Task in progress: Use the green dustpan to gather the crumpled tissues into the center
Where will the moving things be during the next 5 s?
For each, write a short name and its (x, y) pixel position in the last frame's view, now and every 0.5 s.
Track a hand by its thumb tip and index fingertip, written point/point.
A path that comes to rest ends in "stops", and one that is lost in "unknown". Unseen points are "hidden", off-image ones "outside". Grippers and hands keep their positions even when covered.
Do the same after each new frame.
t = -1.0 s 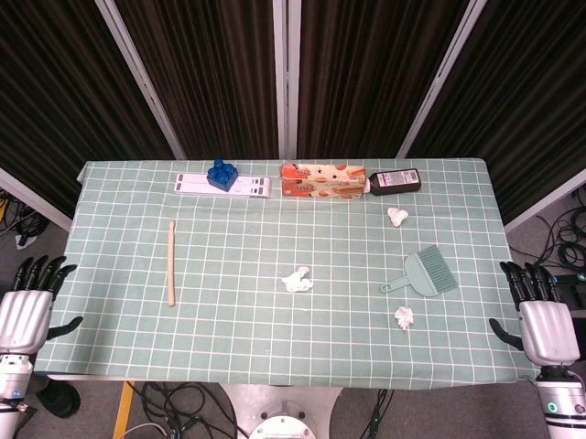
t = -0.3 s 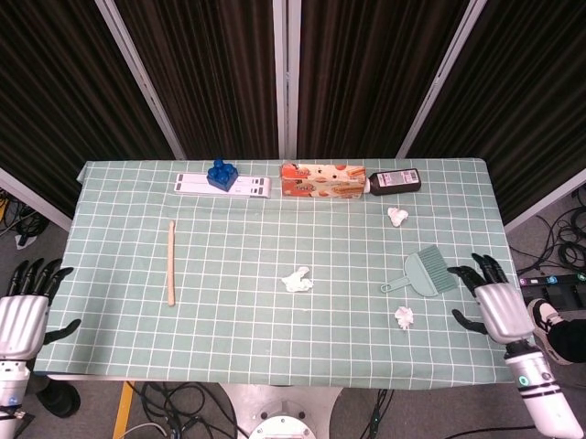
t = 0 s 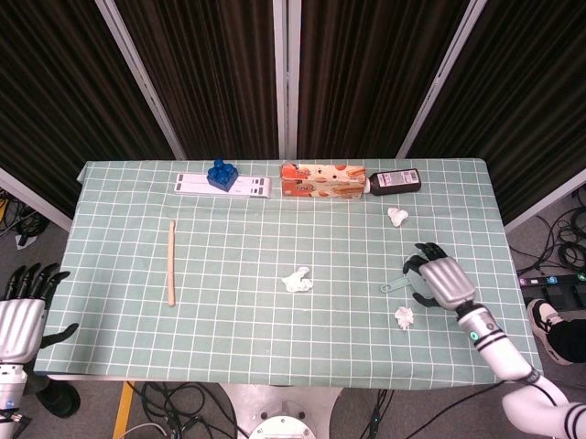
green dustpan brush: (424, 273) (424, 273) (424, 273) (428, 264) (421, 244) (391, 228) (346, 240) (319, 263) (349, 275) (402, 305) (397, 303)
crumpled white tissue: (397, 216) (397, 216) (397, 216) (397, 216) (397, 216) hidden hidden hidden (308, 257) stops
crumpled white tissue: (404, 317) (404, 317) (404, 317) (404, 317) (404, 317) (404, 317) (404, 317) (404, 317) (404, 317) (404, 317) (384, 309)
right robot hand: (414, 294)/(405, 272) (392, 294)/(383, 279) (396, 292)/(386, 278) (401, 280)/(394, 269) (397, 254)/(393, 242) (371, 231)/(368, 219) (330, 244)/(325, 233) (307, 269)/(301, 257) (337, 276)/(333, 265) (392, 297)/(393, 285) (385, 294)/(387, 282)

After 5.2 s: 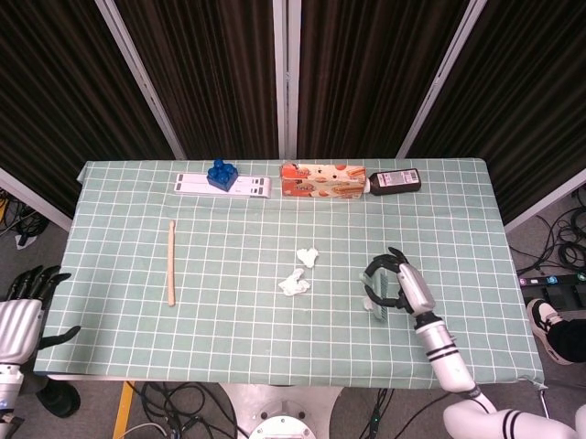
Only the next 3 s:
green dustpan brush: (378, 293) (342, 271) (329, 248) (316, 246) (311, 253) (356, 248) (396, 251)
crumpled white tissue: (308, 257) (307, 257) (307, 257) (303, 262) (295, 267) stops
crumpled white tissue: (371, 304) (329, 280) (317, 271) (314, 274) (308, 281) stops
right robot hand: (365, 286)/(367, 274) (328, 267)/(329, 255) (313, 249)/(312, 236) (299, 249)/(295, 237) (296, 256)/(291, 244) (338, 258)/(333, 246) (378, 271)/(363, 247)

